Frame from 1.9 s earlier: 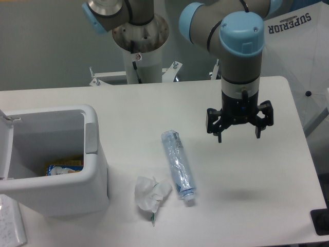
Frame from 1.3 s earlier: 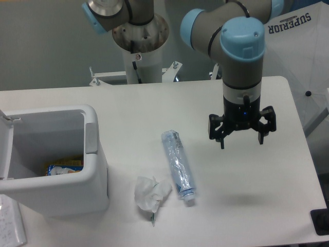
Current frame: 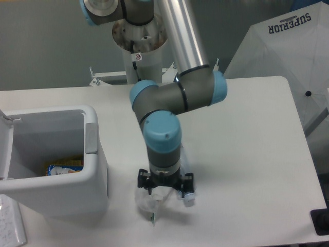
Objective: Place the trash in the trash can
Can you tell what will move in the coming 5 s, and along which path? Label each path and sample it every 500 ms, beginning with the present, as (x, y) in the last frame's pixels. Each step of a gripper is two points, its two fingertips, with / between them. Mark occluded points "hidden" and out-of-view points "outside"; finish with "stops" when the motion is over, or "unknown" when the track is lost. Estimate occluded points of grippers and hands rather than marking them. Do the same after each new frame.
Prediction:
crumpled white plastic wrapper: (151, 195) (151, 195) (151, 195) (151, 195) (144, 195) (159, 192) (173, 189) (169, 182) (102, 158) (62, 147) (56, 150)
gripper: (183, 195)/(152, 193) (164, 201)/(135, 198) (161, 203)/(132, 203) (160, 205)/(131, 206) (148, 207)/(144, 207) (151, 206)/(151, 206) (186, 212)/(186, 212) (178, 182)/(178, 182) (85, 152)/(85, 152) (41, 137)/(41, 137) (39, 142)/(39, 142)

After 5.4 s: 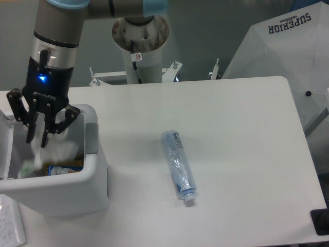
crumpled white plastic wrapper: (52, 153) (75, 170) stops
gripper: (52, 146)/(25, 138) (57, 142)/(14, 130) (170, 144)/(129, 145) (229, 169)/(198, 179) (225, 190)/(197, 198) (211, 195)/(184, 202) (207, 198)/(180, 205) (205, 199)/(181, 205) (202, 200)/(183, 205) (199, 201)/(185, 204) (197, 201)/(187, 203)

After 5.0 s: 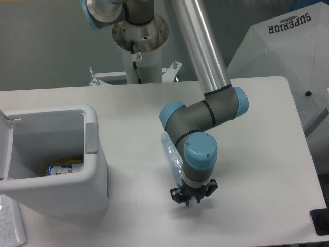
clear plastic bottle: (179, 165) (180, 166) (181, 167) (183, 168) (187, 169) (197, 172) (175, 159) (153, 145) (112, 146) (65, 150) (29, 154)
gripper: (197, 201)/(187, 203) (198, 201)/(189, 203) (199, 203)/(192, 205) (201, 205)/(195, 206) (207, 208)/(200, 210) (225, 211)/(218, 214) (247, 187)/(239, 190) (179, 169)/(168, 172) (112, 157)/(100, 158) (36, 170)/(23, 170) (19, 189)/(8, 189)

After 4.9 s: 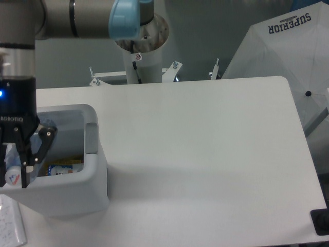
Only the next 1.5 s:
clear plastic bottle: (28, 153) (44, 155) (67, 154) (71, 153)
gripper: (19, 186)/(8, 186) (33, 188)/(3, 188) (110, 187)/(60, 192) (201, 169)/(161, 175)

